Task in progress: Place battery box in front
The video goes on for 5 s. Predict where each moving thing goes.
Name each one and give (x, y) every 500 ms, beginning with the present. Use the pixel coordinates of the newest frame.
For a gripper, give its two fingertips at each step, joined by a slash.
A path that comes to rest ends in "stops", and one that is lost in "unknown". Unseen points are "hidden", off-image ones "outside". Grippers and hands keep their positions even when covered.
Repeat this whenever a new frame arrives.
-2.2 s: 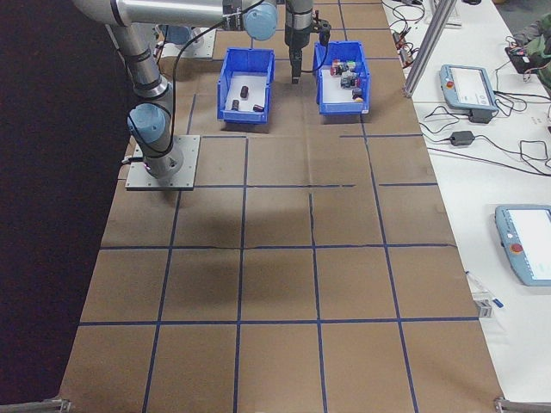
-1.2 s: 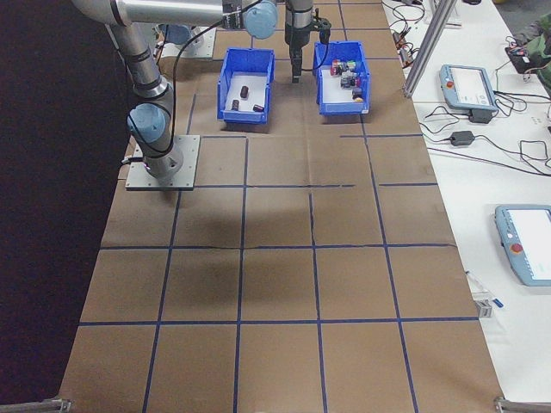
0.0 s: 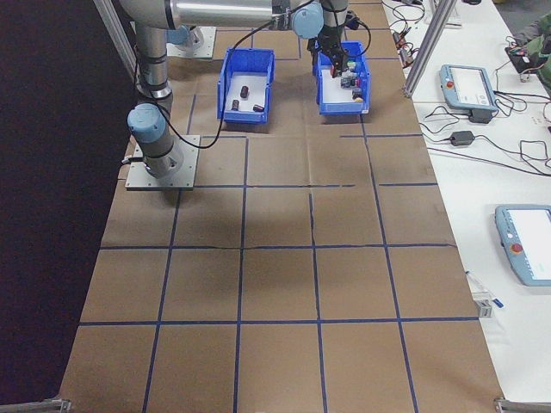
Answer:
blue bin with dark batteries: (246, 85) (246, 85) (246, 85) (246, 85) (246, 85) (246, 85) (255, 79) (265, 72) (276, 65) (300, 58) (318, 59)
blue bin with colored push buttons: (342, 77) (342, 77) (342, 77) (342, 77) (341, 77) (341, 77) (352, 88) (366, 102) (380, 116) (369, 135) (352, 144)
robot's left gripper: outside/(266, 1) (239, 15)/(258, 21) (221, 36)/(240, 41) (215, 54)/(234, 58) (215, 63)/(232, 67) (222, 73)/(225, 74) (227, 74)/(227, 74) (234, 68)/(234, 68) (255, 52)/(255, 52) (277, 43)/(277, 43) (303, 44)/(303, 44)
robot's right gripper: (315, 65)/(333, 77) (322, 50)/(345, 55) (317, 45)/(339, 46) (312, 60)/(332, 60) (312, 70)/(322, 71) (317, 70)/(318, 70) (321, 63)/(322, 63) (339, 75)/(340, 75) (354, 101)/(355, 101) (342, 126)/(344, 126) (315, 133)/(317, 133)

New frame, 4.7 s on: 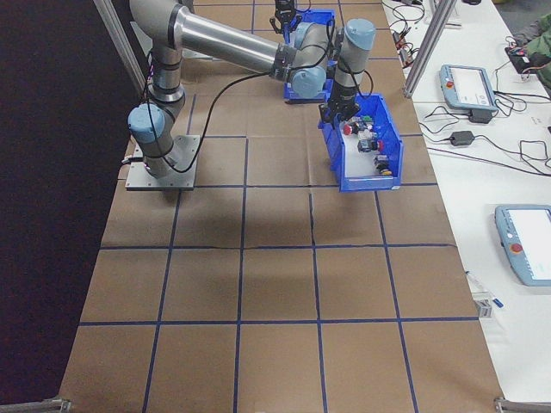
blue bin with dark batteries: (309, 56) (322, 61) (335, 66) (343, 72) (347, 77) (344, 79) stops
blue bin with colored push buttons: (362, 142) (346, 145) (330, 148) (320, 150) (316, 150) (304, 143) (291, 135) (281, 122) (270, 109) (267, 103) (266, 99)
robot's left gripper: (287, 43)/(287, 43) (308, 44)/(308, 44) (316, 51)/(316, 51) (322, 58)/(322, 58) (318, 62)/(332, 61) (324, 55)/(345, 53) (323, 44)/(345, 42) (308, 20)/(327, 23) outside outside outside
robot's right gripper: (333, 129)/(335, 129) (307, 133)/(309, 133) (294, 137)/(296, 137) (290, 138)/(292, 138) (286, 137)/(288, 137) (276, 135)/(277, 135) (263, 124)/(264, 124) (252, 114)/(254, 114) (244, 99)/(246, 99) (243, 90)/(245, 90) (243, 87)/(245, 87)

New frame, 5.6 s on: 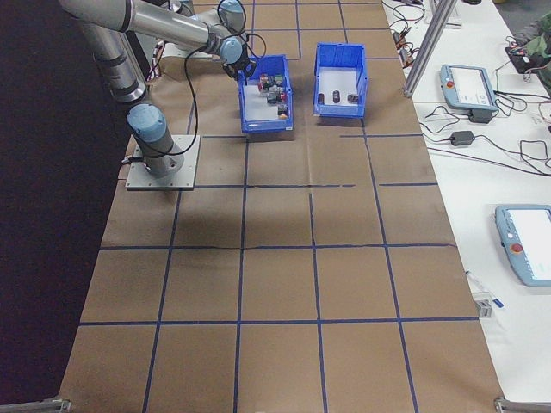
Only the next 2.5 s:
robot's right gripper: (232, 84)/(253, 83) (238, 71)/(259, 71) (251, 62)/(272, 66) (274, 65)/(288, 77) (294, 60)/(298, 76) (299, 63)/(301, 79)

